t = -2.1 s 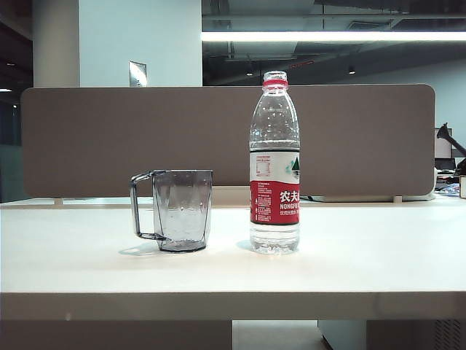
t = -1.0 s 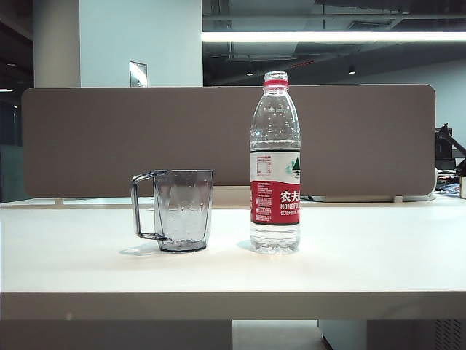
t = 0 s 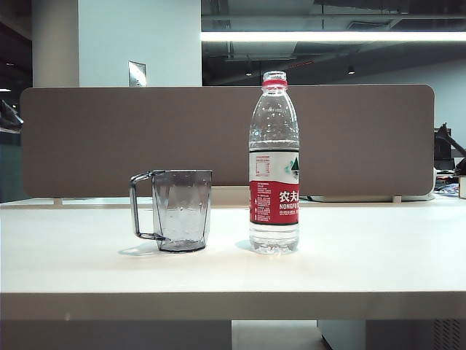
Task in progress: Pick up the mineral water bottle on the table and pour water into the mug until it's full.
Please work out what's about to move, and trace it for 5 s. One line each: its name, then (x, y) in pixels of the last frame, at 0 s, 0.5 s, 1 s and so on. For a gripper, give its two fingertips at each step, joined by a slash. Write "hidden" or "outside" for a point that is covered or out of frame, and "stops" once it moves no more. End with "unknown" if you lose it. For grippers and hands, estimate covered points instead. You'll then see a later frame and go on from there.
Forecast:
robot's right gripper: outside outside outside (373, 117)/(390, 120) (381, 151)/(398, 158) (327, 159)/(365, 160) (315, 188)/(362, 193) (256, 179)/(309, 187) (239, 181)/(291, 189) (237, 189)/(286, 195) (238, 191)/(284, 197)

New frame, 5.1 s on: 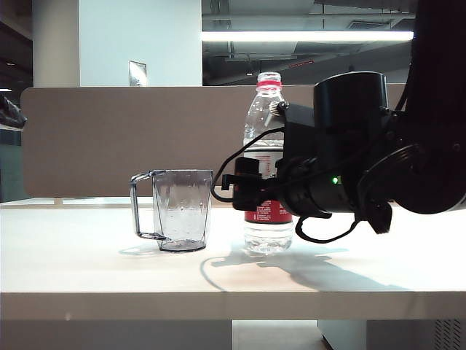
clear water bottle with red label: (269, 166) (267, 165) (266, 166) (264, 169) (268, 176) (274, 176) (278, 165) (279, 156) (278, 147) (279, 143) (279, 140)
robot's right gripper: (240, 191)/(282, 196) (243, 194)/(277, 195) (247, 197)/(280, 193) (256, 203)/(285, 189) (276, 213)/(297, 189) (287, 199)/(301, 170) (290, 179)/(299, 147) (296, 178)/(299, 145) (298, 165)/(297, 131) (300, 158)/(296, 125) (300, 153)/(296, 119)

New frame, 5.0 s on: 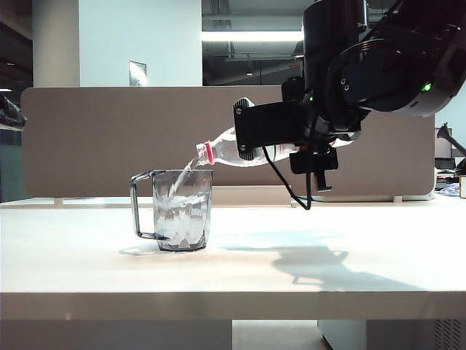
clear water bottle with red label: (279, 140) (277, 137) (274, 131) (265, 127) (259, 140) (264, 144) (264, 155) (263, 166) stops
robot's right gripper: (300, 153)/(296, 119) (298, 152)/(294, 117) (290, 149)/(296, 115) (264, 151)/(292, 137) (240, 175)/(271, 174) (241, 170)/(271, 175) (241, 188)/(271, 192) (240, 192)/(273, 196) (243, 217)/(294, 218) (270, 190)/(325, 192) (344, 146)/(350, 147)

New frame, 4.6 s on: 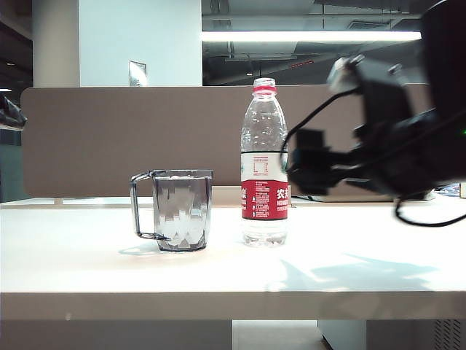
robot's left gripper: (20, 123)/(20, 123) (20, 124)/(20, 124) (20, 124)/(20, 124) (20, 124)/(20, 124) (20, 124)/(20, 124) (20, 124)/(20, 124) (20, 124)/(20, 124) (20, 124)/(20, 124) (20, 124)/(20, 124) outside outside
robot's right gripper: (289, 175)/(347, 179) (350, 153)/(352, 154) (376, 152)/(378, 152) (421, 159)/(422, 159) outside outside outside outside stops

